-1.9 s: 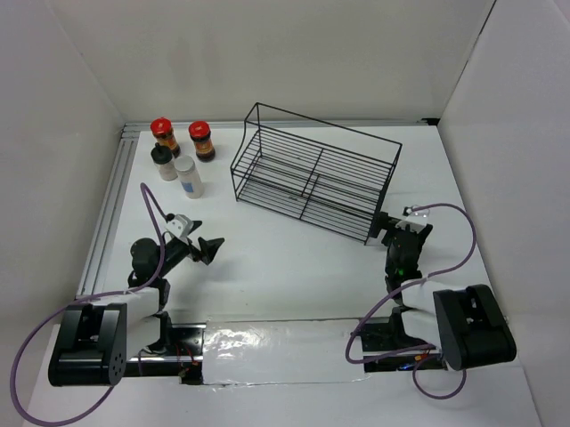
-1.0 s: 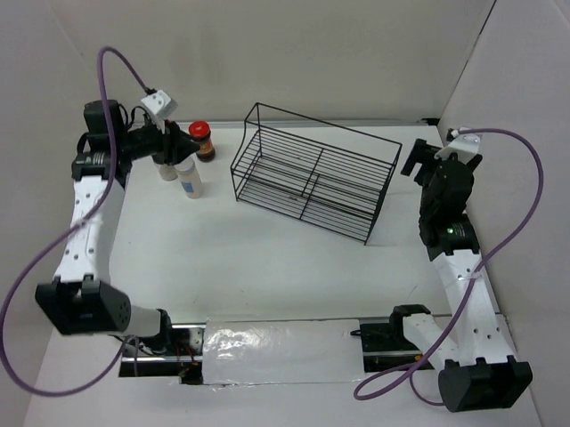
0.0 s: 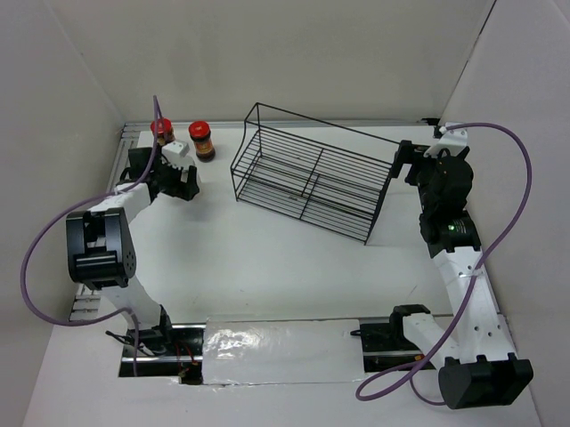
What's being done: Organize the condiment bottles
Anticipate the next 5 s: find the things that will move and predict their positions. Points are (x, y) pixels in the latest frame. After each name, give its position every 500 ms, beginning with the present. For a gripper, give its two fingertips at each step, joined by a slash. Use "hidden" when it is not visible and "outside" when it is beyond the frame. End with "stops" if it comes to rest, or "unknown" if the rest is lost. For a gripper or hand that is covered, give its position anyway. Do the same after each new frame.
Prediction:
white bottle with blue label: (189, 176) (190, 176) (197, 163) (228, 177) (238, 184) (238, 185) (240, 186) (240, 184) (250, 182) (307, 148) (343, 156)
robot's left gripper: (175, 181)/(198, 190) (183, 175)/(198, 183) (190, 166)/(202, 177) (230, 170)/(230, 189) (242, 179)/(240, 198) (242, 180)/(239, 199) (244, 181)/(240, 201) (244, 181)/(241, 200) (244, 164)/(242, 190) (226, 151)/(229, 174) (203, 147)/(218, 164)
robot's right gripper: (397, 152)/(433, 156) (395, 153)/(431, 156) (373, 145)/(407, 137) (252, 181)/(263, 150) (228, 187)/(236, 156) (225, 188)/(232, 165) (228, 184)/(233, 161) (224, 182)/(228, 162) (235, 176)/(243, 158) (295, 129)/(316, 118) (344, 145)/(368, 144)

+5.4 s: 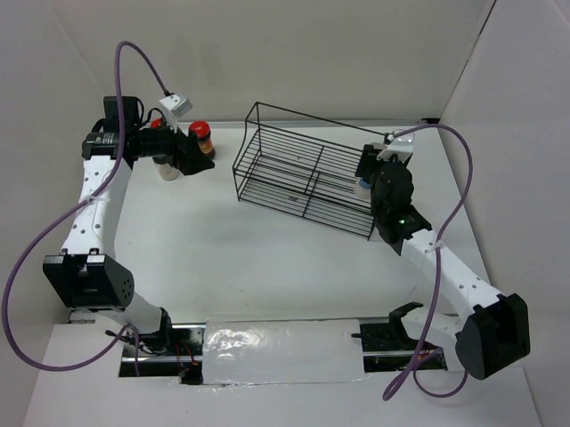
black-capped shaker bottle: (165, 163) (165, 163) (165, 163) (165, 163) (165, 163) (165, 163) (165, 163) (167, 162) (167, 161) (169, 149) (196, 120)
robot's left gripper: (197, 148)/(214, 163) (187, 144)/(206, 159) (187, 145)/(206, 160) (187, 144)/(206, 159) (158, 136)/(168, 140) (149, 142)/(169, 146) (154, 146)/(168, 149) (157, 146)/(164, 147) (158, 143)/(162, 144) (163, 143)/(166, 144) (181, 99)/(185, 102)
robot's right gripper: (366, 152)/(388, 154) (361, 154)/(384, 154) (364, 157)/(386, 155) (359, 154)/(393, 152) (401, 134)/(410, 134) (396, 141)/(419, 139) (399, 138)/(423, 135) (401, 135)/(425, 133) (403, 136)/(428, 134) (404, 136)/(428, 135) (395, 146)/(418, 144)

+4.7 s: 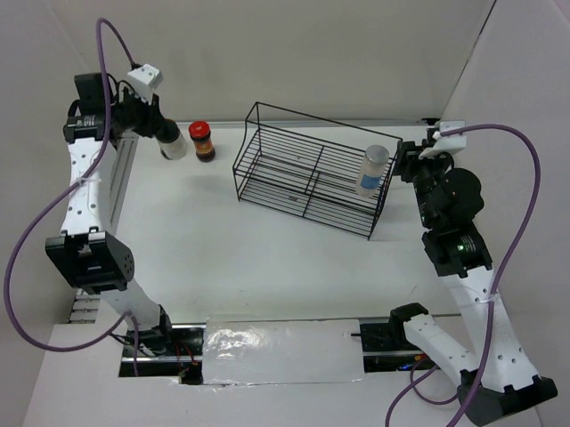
black-capped shaker bottle: (170, 139) (234, 128) (304, 153) (331, 167) (336, 170) stops
robot's left gripper: (163, 119)/(167, 121) (221, 97)/(224, 101) (309, 135)/(311, 139) (334, 145)/(336, 149) (340, 154)/(342, 157) (338, 142)/(346, 167) (321, 119)/(335, 148) (201, 87)/(227, 106) (185, 120)/(208, 129) (185, 123)/(208, 132) (189, 129)/(210, 137)
robot's right gripper: (400, 140)/(423, 139) (395, 149)/(417, 147) (402, 164)/(424, 163) (404, 172)/(426, 172) (404, 173)/(426, 173) (403, 174)/(429, 174) (390, 171)/(428, 171) (393, 151)/(431, 154) (421, 149)/(457, 160) (415, 143)/(450, 152) (413, 143)/(449, 152)

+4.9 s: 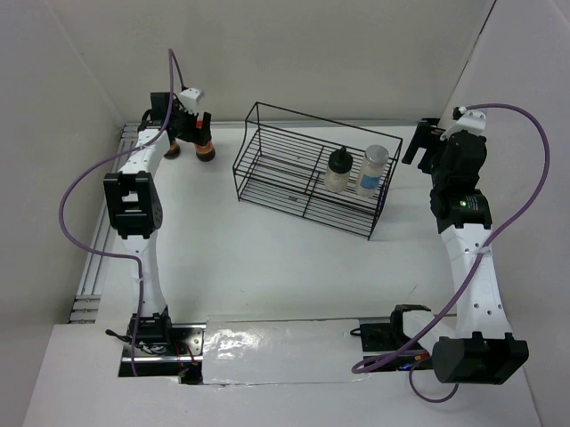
red-lidded sauce jar: (202, 141) (202, 141) (203, 141) (203, 106) (261, 132) (289, 143) (291, 155) (295, 152) stops
robot's left gripper: (189, 130)/(211, 138) (193, 129)/(211, 136) (193, 126)/(209, 135) (189, 88)/(208, 104) (264, 113)/(276, 135) (286, 125)/(297, 146) (289, 137)/(299, 156) (291, 134)/(304, 155) (291, 116)/(307, 139) (178, 85)/(203, 98) (139, 117)/(166, 123)
robot's right gripper: (413, 143)/(449, 152) (415, 144)/(451, 152) (424, 155)/(457, 166) (418, 200)/(449, 212) (409, 201)/(441, 209) (407, 203)/(440, 211) (406, 205)/(440, 212) (407, 206)/(440, 213) (406, 207)/(440, 213) (423, 164)/(462, 169) (411, 151)/(449, 154)

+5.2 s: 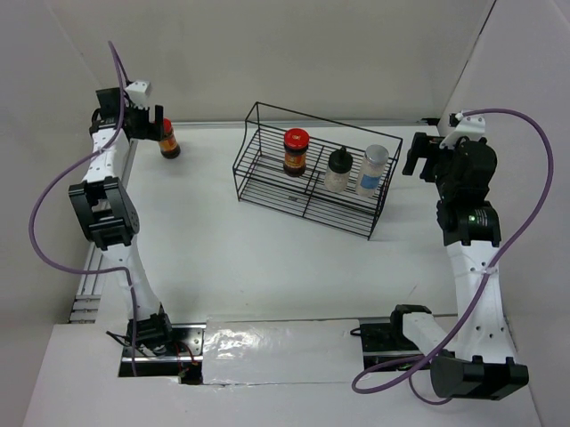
red-lidded sauce jar: (166, 138) (166, 138) (166, 138) (168, 138) (176, 106) (226, 119) (255, 134) (260, 143) stops
robot's left gripper: (138, 127)/(164, 132) (146, 128)/(170, 132) (154, 134)/(175, 137) (158, 133)/(177, 137) (165, 97)/(185, 108) (225, 101)/(239, 119) (254, 124)/(266, 141) (259, 133)/(270, 149) (260, 131)/(272, 148) (253, 116)/(269, 136) (150, 142)/(178, 154)
robot's right gripper: (410, 151)/(448, 154) (409, 152)/(445, 156) (408, 153)/(444, 157) (407, 153)/(443, 157) (404, 165)/(439, 169) (405, 170)/(440, 174) (405, 173)/(441, 178) (406, 174)/(442, 178) (407, 176)/(443, 180) (408, 177)/(444, 182) (409, 188)/(444, 197)

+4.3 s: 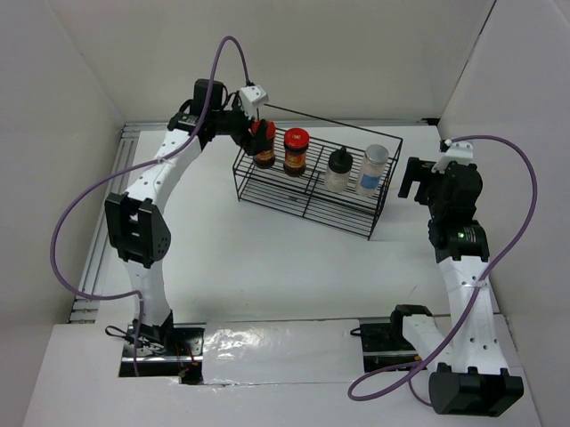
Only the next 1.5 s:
robot's left gripper: (256, 127)/(271, 146) (198, 93)/(221, 113) (167, 228)/(190, 232) (174, 233)/(197, 243)
robot's right gripper: (407, 176)/(443, 181) (412, 182)/(448, 188) (408, 198)/(440, 211) (407, 206)/(436, 222)

